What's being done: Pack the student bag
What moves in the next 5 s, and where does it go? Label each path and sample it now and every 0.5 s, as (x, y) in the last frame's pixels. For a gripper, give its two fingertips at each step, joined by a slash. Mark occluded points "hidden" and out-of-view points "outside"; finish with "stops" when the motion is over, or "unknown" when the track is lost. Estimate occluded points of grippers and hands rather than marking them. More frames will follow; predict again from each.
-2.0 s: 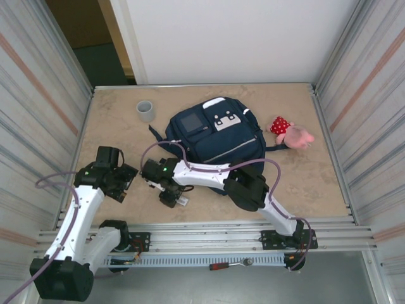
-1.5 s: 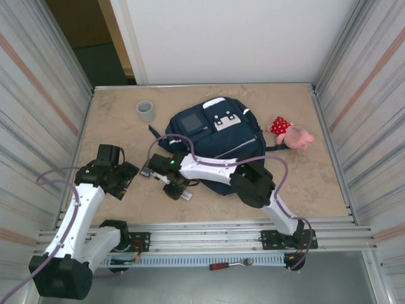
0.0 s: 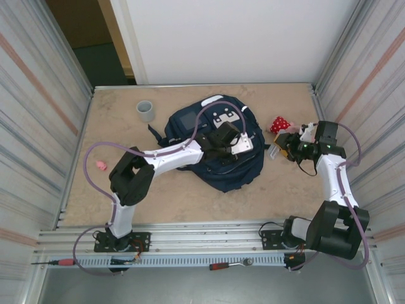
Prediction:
small white box with red label: (275, 150) (267, 152) (239, 155) (220, 157) hidden hidden hidden hidden hidden hidden hidden
robot's left gripper: (236, 151)/(236, 151) (225, 123)/(226, 124) (224, 122)/(224, 122) (224, 122)/(225, 123) (224, 124)/(225, 124) (225, 124)/(225, 124) (190, 119)/(203, 124) (172, 146)/(185, 143) (169, 155)/(182, 150) stops
robot's right gripper: (274, 141)/(278, 147) (267, 146)/(271, 152) (236, 145)/(241, 153) (230, 154)/(234, 161) (223, 153)/(225, 156) (220, 140)/(223, 145) (255, 149)/(261, 156) (219, 165)/(232, 155) (211, 164)/(222, 148) (212, 164)/(219, 147) (228, 167)/(229, 151)

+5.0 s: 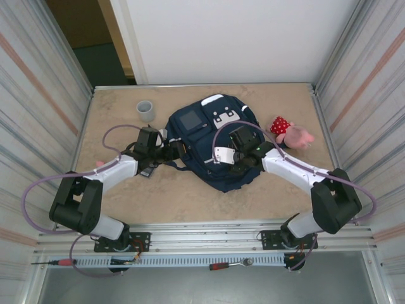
robot's left gripper: (170, 154)/(183, 150) (171, 153)/(184, 150) (178, 142)/(189, 148) (182, 136)/(189, 150) (186, 142)/(189, 153) (189, 145)/(190, 150) (190, 144)/(191, 144) (198, 157)/(198, 157) (196, 161)/(196, 161) (197, 162)/(197, 162) (209, 175)/(209, 175)
robot's right gripper: (228, 167)/(229, 151) (224, 159)/(223, 158) (226, 142)/(226, 142) (227, 142)/(227, 142) (226, 141)/(227, 141) (226, 140)/(226, 140) (226, 138)/(226, 137) (225, 143)/(227, 138) (231, 161)/(240, 163) (229, 165)/(233, 172) (226, 165)/(229, 169)

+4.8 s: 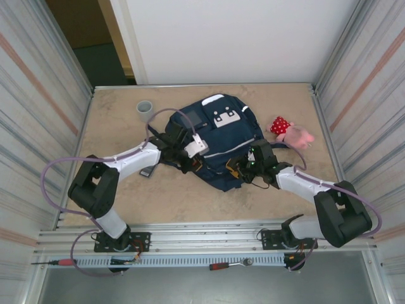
robot's left gripper: (201, 165)/(201, 165) (213, 175)/(216, 181) (206, 151)/(205, 172) (210, 155)/(208, 165) (212, 152)/(212, 153) (217, 150)/(217, 151) (219, 151)/(220, 152) stops
robot's right gripper: (226, 166)/(229, 170) (228, 164)/(231, 167) (234, 154)/(239, 160) (234, 158)/(241, 163) (235, 154)/(242, 157) (228, 163)/(237, 165) (223, 157)/(233, 159) (230, 152)/(236, 152) (232, 151)/(240, 151) (237, 151)/(240, 151) (238, 153)/(246, 153)

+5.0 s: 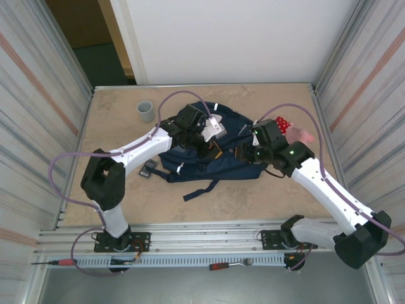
robot's right gripper: (238, 153)/(246, 153) (224, 156)/(235, 150) (226, 153)/(236, 148) (233, 152)/(239, 149) (244, 148)/(244, 148) (235, 155)/(244, 156) (228, 153)/(238, 154) (233, 150)/(236, 150) (238, 149)/(238, 149) (237, 157)/(238, 157) (238, 165)/(238, 165)

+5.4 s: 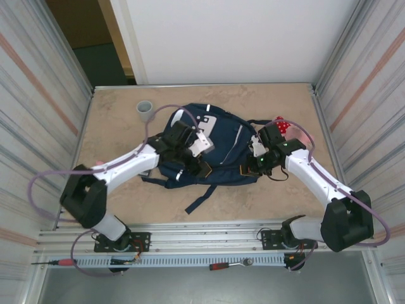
navy blue backpack: (208, 146) (208, 146) (214, 143) (220, 141) (220, 140) (216, 140) (210, 142) (207, 143) (204, 143) stops
robot's left gripper: (202, 158)/(210, 170) (175, 172)/(189, 170) (175, 144)/(189, 140) (182, 138)/(195, 132) (208, 162)/(214, 154) (209, 155)/(210, 153) (196, 156)/(197, 154) (175, 144)/(180, 142) (188, 146)/(198, 156) (211, 158)/(212, 169) (205, 161)/(205, 162)
robot's right gripper: (242, 173)/(242, 173) (240, 176)/(241, 176) (228, 177)/(229, 177) (219, 174)/(219, 174) (219, 174)/(219, 174) (225, 168)/(225, 168) (236, 170)/(236, 170) (218, 172)/(219, 172) (218, 172)/(219, 172) (219, 171)/(219, 171) (231, 165)/(232, 165)

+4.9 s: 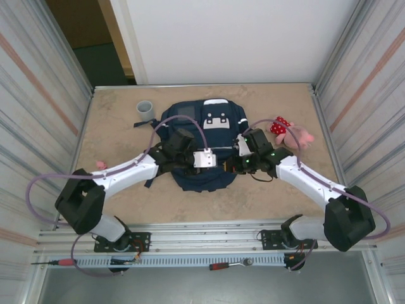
robot's left gripper: (208, 161)/(208, 162) (201, 165)/(201, 166) (199, 167)/(198, 168) (197, 169)/(197, 170) (195, 170)/(194, 178) (180, 151)/(185, 168) (198, 152)/(199, 170) (197, 160)/(197, 165) (197, 160)/(197, 161) stops
robot's right gripper: (226, 168)/(226, 168) (239, 157)/(239, 157) (238, 149)/(238, 149) (239, 146)/(239, 147) (240, 140)/(245, 143) (255, 141)/(264, 142) (264, 147)/(277, 149) (256, 149)/(270, 150) (239, 150)/(251, 144) (231, 154)/(237, 144) (228, 154)/(232, 144)

